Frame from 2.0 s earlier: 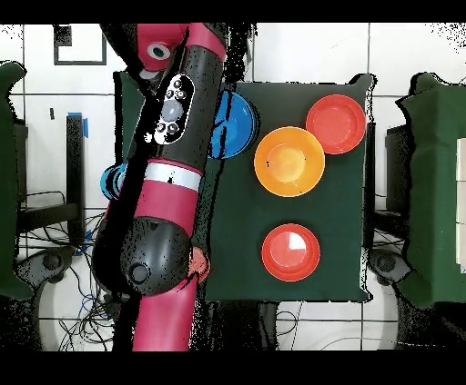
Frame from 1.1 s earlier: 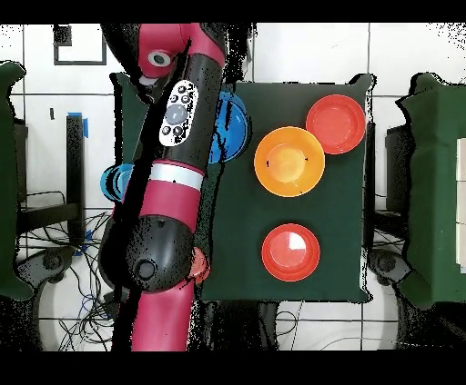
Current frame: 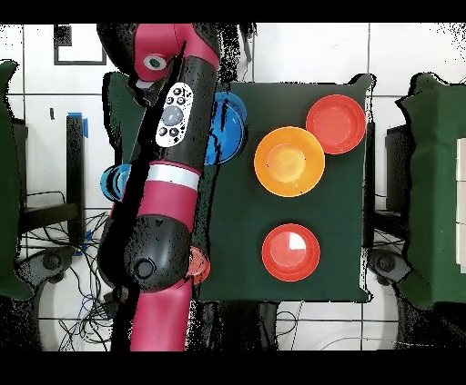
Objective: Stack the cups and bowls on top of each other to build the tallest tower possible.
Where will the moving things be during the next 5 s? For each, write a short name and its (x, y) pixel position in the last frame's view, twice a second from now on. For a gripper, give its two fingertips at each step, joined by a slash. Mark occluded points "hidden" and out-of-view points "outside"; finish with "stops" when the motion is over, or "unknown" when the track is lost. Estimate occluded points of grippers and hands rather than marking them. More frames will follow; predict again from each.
blue bowl: (209, 131) (212, 130) (216, 127) (218, 124) (219, 122) (220, 122) (218, 121) (217, 119) (217, 113) (220, 107) (223, 102)
gripper: (186, 133)/(186, 133) (188, 132)/(188, 132) (192, 127)/(192, 127) (194, 123)/(194, 123) (196, 121)/(196, 121) (197, 119)/(197, 119) (196, 118)/(196, 118) (193, 117)/(193, 117) (194, 113)/(194, 113) (195, 108)/(195, 108) (198, 104)/(198, 104)

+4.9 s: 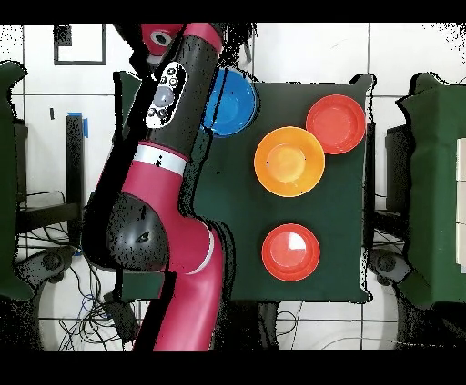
gripper: (198, 104)/(198, 104) (193, 102)/(207, 104) (198, 104)/(212, 106) (195, 102)/(209, 105) (186, 103)/(200, 106) (189, 106)/(203, 109) (191, 104)/(205, 107) (188, 100)/(203, 102) (175, 99)/(190, 102) (165, 94)/(182, 98) (157, 93)/(174, 97)

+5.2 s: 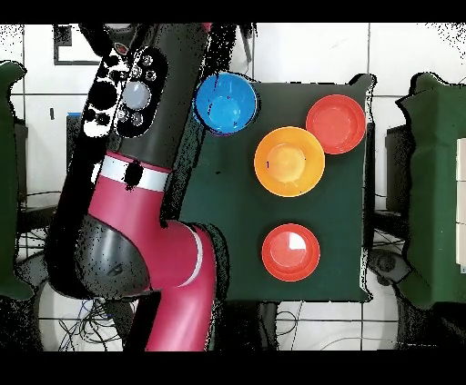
gripper: (157, 93)/(174, 97) (166, 93)/(182, 96) (170, 106)/(185, 109) (151, 124)/(166, 126) (149, 128)/(165, 129) (174, 109)/(190, 111) (204, 88)/(221, 93) (210, 76)/(226, 81) (213, 65)/(228, 69) (228, 61)/(243, 64) (254, 46)/(270, 47)

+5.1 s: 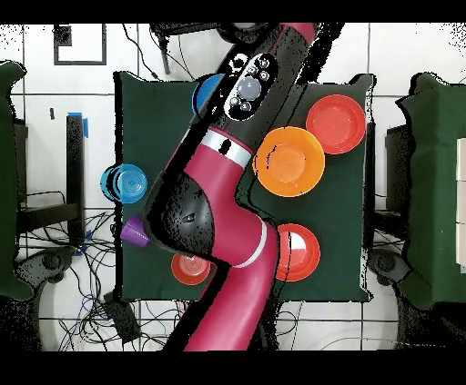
gripper: (257, 44)/(273, 45) (275, 27)/(291, 27) (295, 24)/(312, 23) (325, 44)/(342, 41) (322, 51)/(339, 49) (300, 72)/(316, 70) (278, 92)/(293, 90) (272, 101)/(286, 99) (288, 106)/(302, 104) (300, 113)/(314, 111) (309, 111)/(323, 109)

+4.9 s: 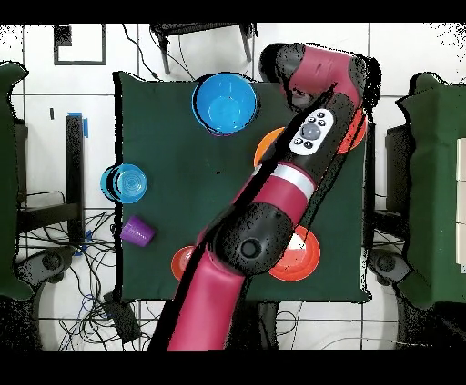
red bowl: (336, 124) (336, 124) (336, 124) (336, 124) (336, 124) (337, 122) (337, 117) (339, 108) (343, 95) (347, 85) (348, 76)
gripper: (307, 111)/(321, 109) (314, 114)/(328, 113) (315, 114)/(329, 114) (315, 114)/(328, 113) (315, 114)/(319, 113) (316, 109)/(316, 109) (316, 109)/(316, 109) (316, 105)/(316, 105) (318, 94)/(318, 94) (320, 86)/(320, 86) (319, 79)/(319, 79)

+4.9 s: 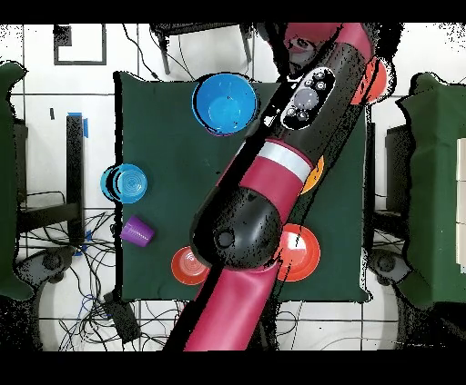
red bowl: (349, 77) (343, 70) (344, 63) (335, 57) (313, 52) (266, 55) (232, 66) (208, 77) (202, 84) (212, 85) (220, 86)
gripper: (319, 79)/(319, 79) (309, 67)/(309, 67) (312, 61)/(312, 61) (309, 52)/(309, 52) (278, 49)/(278, 49) (227, 62)/(227, 62) (191, 68)/(191, 68) (173, 72)/(173, 72) (172, 75)/(172, 75) (185, 77)/(185, 77) (199, 77)/(199, 77)

